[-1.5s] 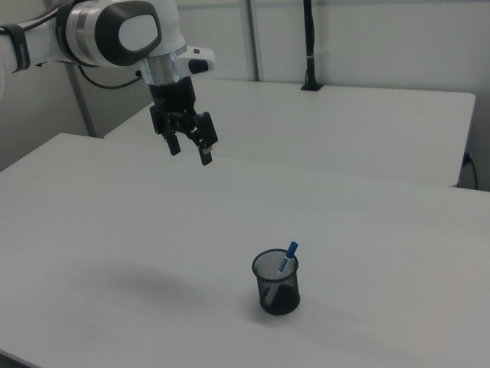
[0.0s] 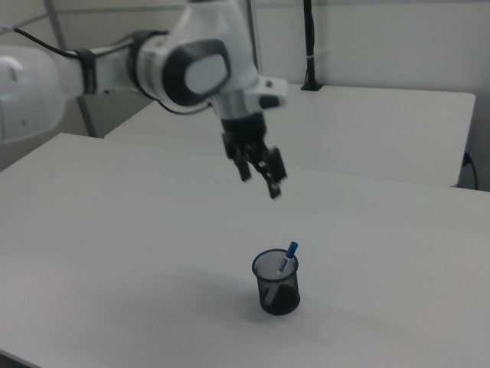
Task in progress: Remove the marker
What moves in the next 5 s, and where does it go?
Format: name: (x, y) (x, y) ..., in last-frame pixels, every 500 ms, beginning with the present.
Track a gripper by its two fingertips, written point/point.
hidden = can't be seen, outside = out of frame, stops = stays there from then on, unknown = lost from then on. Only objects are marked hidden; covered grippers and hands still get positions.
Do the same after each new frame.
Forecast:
blue and white marker: (280, 274) (280, 274) (281, 274) (279, 266) (267, 222) (253, 190) (219, 228) (188, 261) (187, 260) (189, 261) (192, 263)
gripper: (275, 194)/(248, 179) (306, 241)/(279, 224) (305, 254)/(285, 242) (299, 251)/(293, 248) (300, 207)/(294, 204) (260, 160)/(254, 158) (216, 208)/(210, 206) (211, 238)/(202, 236) (222, 227)/(196, 219) (221, 171)/(193, 162) (197, 165)/(168, 155)

